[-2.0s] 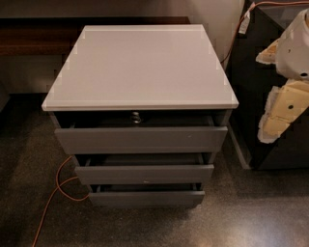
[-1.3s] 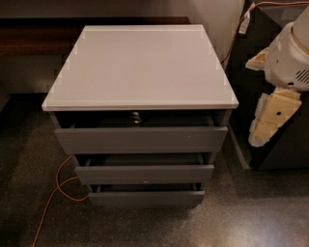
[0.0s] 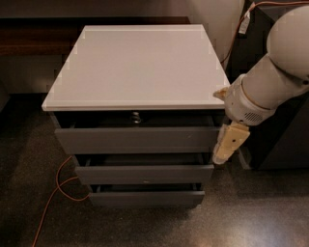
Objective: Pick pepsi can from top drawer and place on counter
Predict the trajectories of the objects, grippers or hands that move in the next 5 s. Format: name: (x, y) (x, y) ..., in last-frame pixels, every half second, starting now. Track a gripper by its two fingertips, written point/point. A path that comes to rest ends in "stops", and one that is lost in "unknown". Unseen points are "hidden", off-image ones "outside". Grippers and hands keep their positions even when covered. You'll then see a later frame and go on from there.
robot gripper: (214, 95)/(217, 162) (207, 99)/(209, 164) (203, 101)/(207, 164) (198, 103)/(202, 166) (186, 107)/(191, 168) (176, 111)/(183, 169) (172, 114)/(179, 170) (169, 117)/(177, 170) (169, 117)/(177, 166) (169, 119)/(174, 160) (168, 125)/(168, 150)

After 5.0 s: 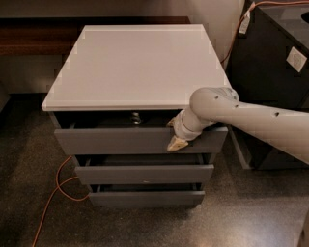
blue pepsi can: (139, 113) (138, 117) (138, 121) (139, 125) (139, 126) stops
grey drawer: (141, 127) (141, 130) (140, 133) (140, 136) (140, 137) (140, 138) stops
robot gripper: (168, 125)/(168, 150) (167, 131)/(167, 151) (166, 136)/(166, 152) (165, 140)/(165, 154) (164, 142)/(164, 155) (163, 143)/(163, 156) (161, 144)/(161, 157) (159, 146)/(159, 157) stops

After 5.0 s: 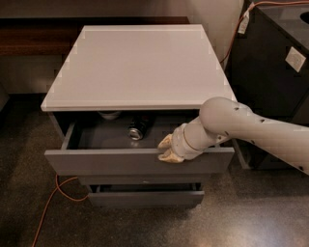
blue pepsi can: (139, 128) (139, 128) (139, 129) (139, 129) (139, 129) (139, 130) (139, 134) (138, 138) (138, 143) (138, 144) (138, 146)
grey drawer: (140, 140) (140, 140) (140, 141) (140, 141) (140, 141) (140, 143) (140, 146) (140, 151) (140, 155) stops
white bowl: (110, 107) (109, 107) (109, 108) (109, 108) (109, 108) (109, 109) (108, 113) (107, 118) (106, 122) stops
robot gripper: (158, 147)/(159, 158) (158, 147)/(159, 159) (158, 148)/(158, 164) (158, 140)/(162, 186) (158, 141)/(162, 194) (156, 147)/(159, 188) (154, 156)/(155, 171) (153, 163)/(155, 179) (152, 170)/(154, 188) (151, 171)/(154, 188) (149, 175)/(152, 191)

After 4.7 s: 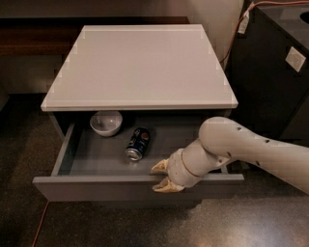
blue pepsi can: (138, 144) (138, 147) (138, 149) (138, 150) (138, 152) (138, 154) (137, 156) (137, 158) stops
grey drawer: (140, 156) (140, 158) (139, 160) (139, 162) (139, 164) (139, 165) (139, 167) (139, 168) stops
white bowl: (106, 123) (106, 125) (105, 127) (105, 128) (105, 130) (105, 131) (105, 132) (104, 134) stops
robot gripper: (151, 172)/(153, 189) (149, 176)/(152, 193) (148, 178)/(150, 196) (147, 181)/(149, 198) (145, 184)/(148, 201) (144, 186)/(147, 204) (141, 190)/(145, 206) (137, 193)/(142, 211) (128, 194)/(138, 223) (123, 165)/(146, 213) (118, 136)/(154, 204)

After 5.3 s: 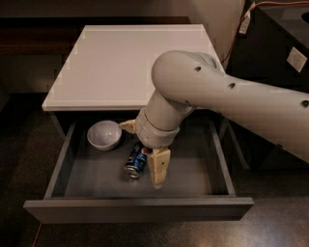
robot gripper: (119, 125)/(157, 187) (120, 123)/(162, 174) (123, 124)/(167, 165) (120, 131)/(167, 167) (118, 138)/(166, 168) (118, 143)/(166, 170) (121, 144)/(168, 169) (127, 150)/(163, 169) (134, 157)/(154, 167) (134, 152)/(154, 166) (131, 147)/(150, 164)

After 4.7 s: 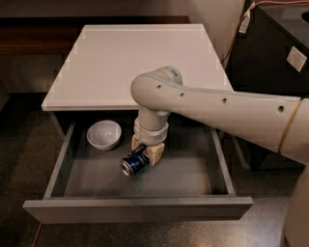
blue pepsi can: (138, 160) (133, 158) (126, 154) (120, 148) (120, 141) (128, 123) (136, 105) (140, 96) (144, 86) stops
grey drawer: (140, 170) (140, 170) (140, 170) (140, 170) (140, 170) (140, 170) (140, 170) (140, 170) (140, 170) (140, 181) (140, 184)
white bowl: (104, 135) (104, 135) (104, 135) (104, 135) (104, 135) (104, 135) (104, 135) (104, 135) (104, 135) (103, 143) (102, 146)
robot gripper: (134, 150)/(153, 165) (130, 146)/(149, 163) (124, 141)/(143, 161) (119, 135)/(138, 157) (118, 127)/(137, 151) (127, 110)/(144, 132) (136, 93)/(152, 114) (141, 84)/(155, 105) (147, 75)/(158, 96) (147, 74)/(158, 95) (145, 74)/(155, 95)

